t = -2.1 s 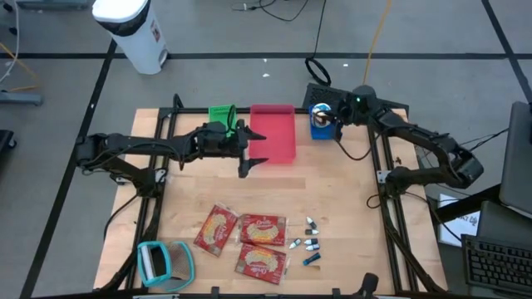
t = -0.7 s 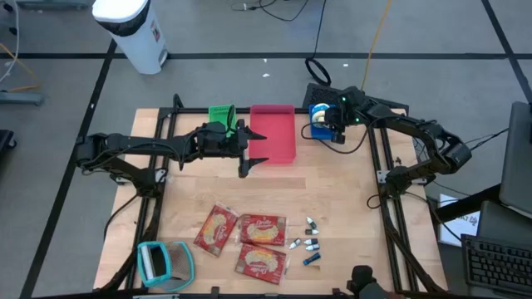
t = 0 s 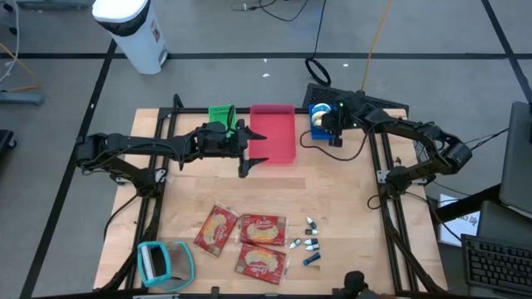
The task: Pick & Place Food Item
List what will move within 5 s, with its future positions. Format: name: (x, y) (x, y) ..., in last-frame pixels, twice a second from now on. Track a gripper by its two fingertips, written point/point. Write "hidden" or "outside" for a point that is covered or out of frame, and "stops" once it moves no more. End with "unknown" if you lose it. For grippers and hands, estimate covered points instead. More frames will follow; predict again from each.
small white-capped bottle: (312, 223) (312, 223) (312, 223) (312, 223) (312, 223) (312, 223) (312, 223) (312, 223) (311, 223) (308, 213) (298, 183)
robot's left gripper: (267, 138)/(269, 158) (267, 138)/(269, 158) (267, 138)/(269, 158) (267, 138)/(269, 158) (266, 138)/(268, 158) (263, 137)/(266, 155) (261, 157)/(265, 173) (272, 164)/(274, 182) (272, 166)/(275, 184) (272, 172)/(275, 189) (284, 172)/(288, 185)
robot's right gripper: (321, 127)/(322, 122) (323, 129)/(323, 128) (325, 126)/(326, 121) (326, 123)/(328, 112) (321, 122)/(324, 110) (321, 115)/(326, 103) (309, 171)/(313, 158) (310, 224)/(312, 216) (311, 226)/(313, 219) (310, 218)/(310, 215) (298, 179)/(299, 176)

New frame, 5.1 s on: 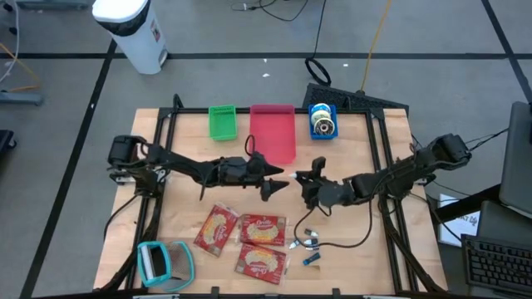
small white-capped bottle: (296, 176) (288, 171) (286, 170) (285, 160) hidden hidden hidden hidden (225, 120) stops
robot's left gripper: (284, 170)/(289, 182) (285, 161)/(290, 172) (287, 165)/(290, 172) (288, 160)/(288, 162) (263, 131)/(264, 133) (229, 117)/(231, 117) (224, 121)/(228, 121) (223, 120)/(234, 122) (240, 120)/(249, 127) (259, 152)/(266, 162) (266, 158)/(273, 168)
robot's right gripper: (295, 176)/(295, 172) (285, 173)/(286, 169) (284, 172)/(285, 169) (290, 167)/(292, 160) (303, 179)/(306, 171) (316, 161)/(321, 153) (320, 156)/(325, 149) (319, 161)/(324, 154) (312, 215)/(312, 206) (309, 238)/(308, 230) (312, 235)/(311, 227)

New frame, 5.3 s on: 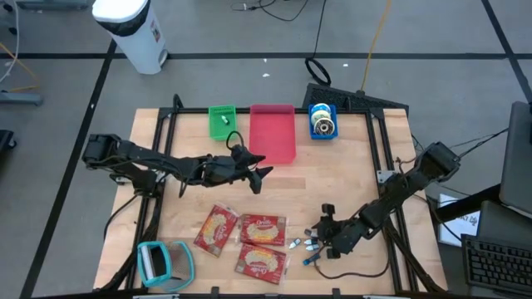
small white-capped bottle: (311, 233) (307, 216) (303, 200) (292, 184) (285, 180) (284, 178) hidden hidden hidden hidden hidden
robot's left gripper: (266, 157)/(273, 167) (266, 157)/(273, 167) (268, 162)/(275, 171) (284, 175)/(289, 183) (286, 174)/(291, 182) (288, 173)/(290, 178) (279, 150)/(280, 152) (235, 125)/(238, 126) (220, 124)/(222, 124) (221, 126)/(226, 126) (228, 127)/(237, 129)
robot's right gripper: (312, 237)/(311, 229) (312, 235)/(311, 228) (304, 206)/(304, 203) (292, 182)/(293, 180) (286, 181)/(286, 178) (285, 181)/(286, 179) (285, 192)/(288, 183) (299, 184)/(302, 174) (311, 167)/(316, 159) (309, 165)/(314, 157) (306, 185)/(308, 175)

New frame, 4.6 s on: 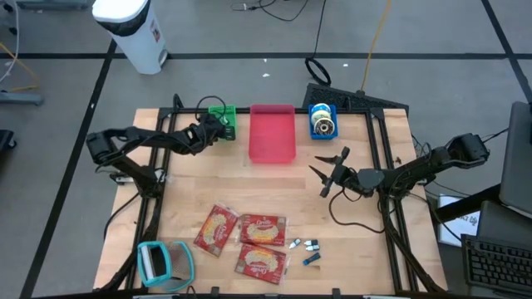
dark blue-capped tube: (312, 259) (312, 259) (312, 259) (312, 259) (312, 257) (311, 253) (301, 197) (292, 163) (290, 162) (288, 161) (260, 126)
robot's left gripper: (221, 126)/(226, 126) (232, 129)/(240, 131) (247, 143)/(253, 148) (250, 156)/(255, 161) (248, 155)/(254, 160) (249, 158)/(254, 164) (264, 159)/(268, 164) (289, 156)/(296, 168) (291, 156)/(296, 165) (293, 155)/(294, 157) (263, 125)/(265, 127)
robot's right gripper: (309, 165)/(314, 157) (308, 197)/(308, 187) (317, 247)/(314, 237) (319, 265)/(315, 256) (316, 261)/(313, 252) (311, 253)/(310, 251) (299, 192)/(299, 190) (293, 161)/(293, 159) (290, 162)/(290, 160) (290, 165)/(291, 161) (285, 174)/(288, 164)

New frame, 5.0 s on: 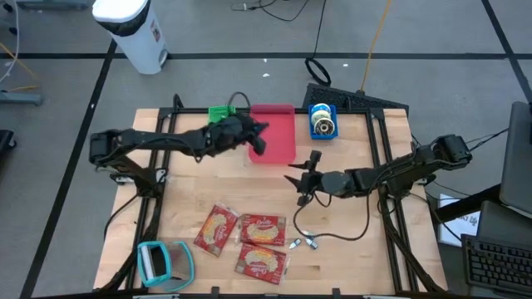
dark blue-capped tube: (260, 126) hidden hidden hidden hidden hidden (223, 130) stops
robot's left gripper: (263, 125)/(265, 127) (229, 123)/(231, 124) (220, 123)/(223, 123) (217, 123)/(224, 123) (232, 129)/(241, 133) (245, 155)/(251, 164) (247, 169)/(253, 178) (251, 175)/(257, 183) stops
robot's right gripper: (285, 174)/(288, 164) (286, 171)/(288, 161) (286, 168)/(289, 159) (286, 169)/(289, 160) (290, 193)/(291, 183) (307, 239)/(306, 229) (309, 255)/(310, 245) (309, 254)/(309, 244) (311, 249)/(312, 239) (313, 251)/(313, 243) (310, 244)/(310, 239)

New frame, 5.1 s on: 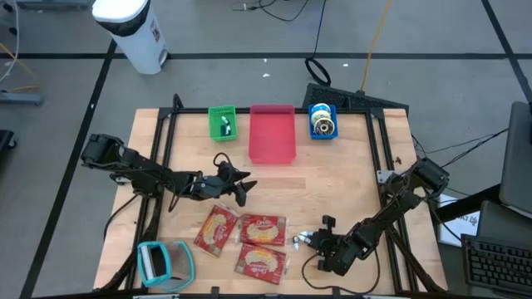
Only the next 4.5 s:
small white-capped bottle: (305, 239) (303, 235) (303, 233) (294, 217) (285, 202) (277, 186) (275, 184) (274, 183) (275, 183) (273, 170)
robot's left gripper: (252, 174)/(257, 182) (252, 174)/(257, 182) (252, 174)/(257, 182) (258, 176)/(262, 184) (263, 177)/(266, 184) (267, 176)/(270, 183) (268, 178)/(271, 185) (283, 179)/(286, 187) (283, 178)/(285, 184) (281, 170)/(282, 173)
robot's right gripper: (309, 243)/(310, 238) (305, 238)/(307, 231) (303, 235)/(305, 228) (298, 218)/(298, 214) (285, 191)/(285, 187) (274, 186)/(275, 182) (273, 183)/(274, 180) (272, 184)/(272, 180) (274, 180)/(275, 176) (277, 184)/(279, 176)

